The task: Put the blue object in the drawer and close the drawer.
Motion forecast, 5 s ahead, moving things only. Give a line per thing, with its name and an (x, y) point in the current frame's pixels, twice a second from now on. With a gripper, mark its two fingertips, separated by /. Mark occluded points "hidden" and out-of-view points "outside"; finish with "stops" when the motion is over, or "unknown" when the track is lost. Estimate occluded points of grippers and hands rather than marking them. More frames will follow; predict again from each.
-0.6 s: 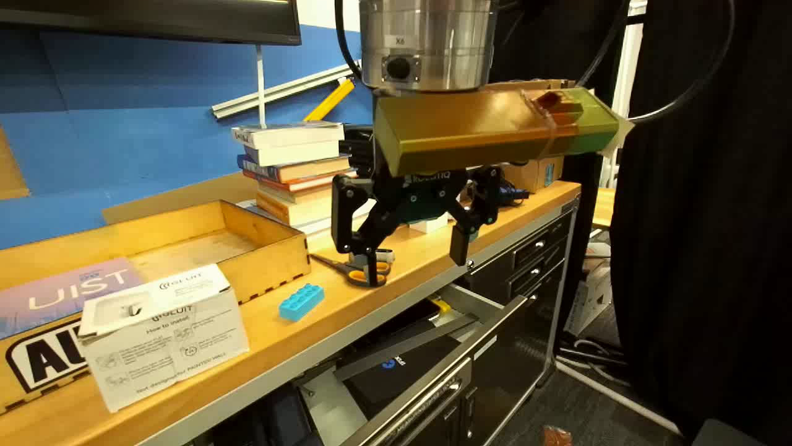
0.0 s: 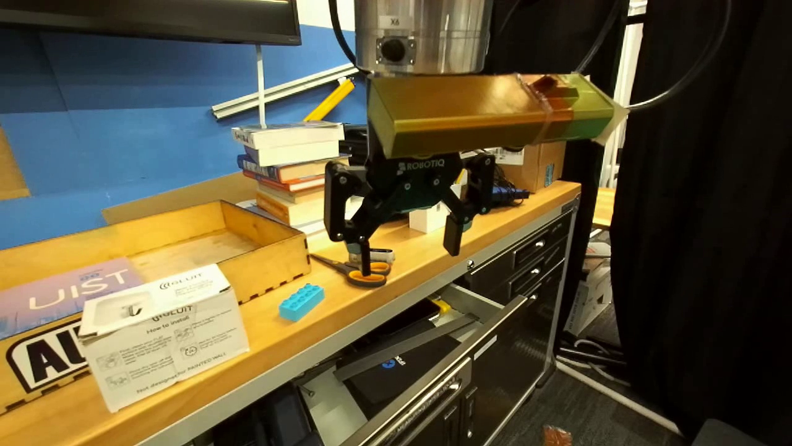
blue toy brick: (301, 302) (301, 302) (301, 302) (301, 302) (303, 308) (307, 318) (337, 361) (361, 372) (378, 370) (376, 370) (371, 367)
gripper: (447, 249)/(368, 269) (401, 242)/(344, 265) (338, 263)/(290, 292) (320, 281)/(275, 309) (321, 290)/(279, 317) (319, 301)/(284, 324) (352, 357)/(312, 389) (394, 346)/(353, 365) (420, 354)/(363, 375) (472, 406)/(415, 443) (472, 400)/(416, 428)

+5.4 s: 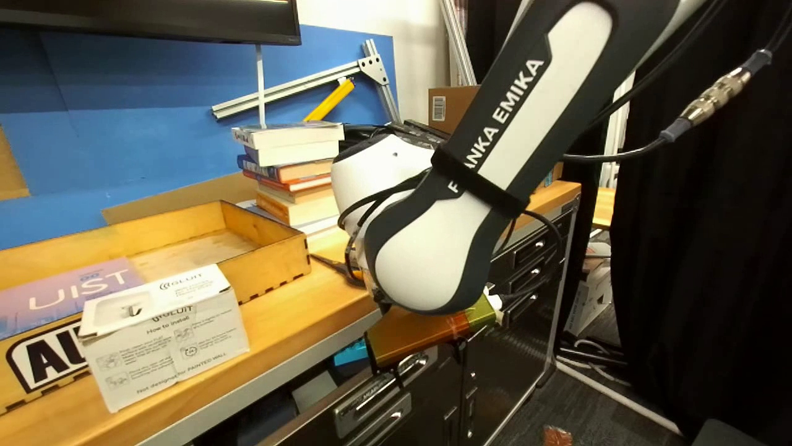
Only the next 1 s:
black drawer with silver handle: (376, 361) (353, 355) (351, 354)
gripper: (455, 362)/(402, 385) (420, 338)/(371, 360) (395, 358)/(334, 381)

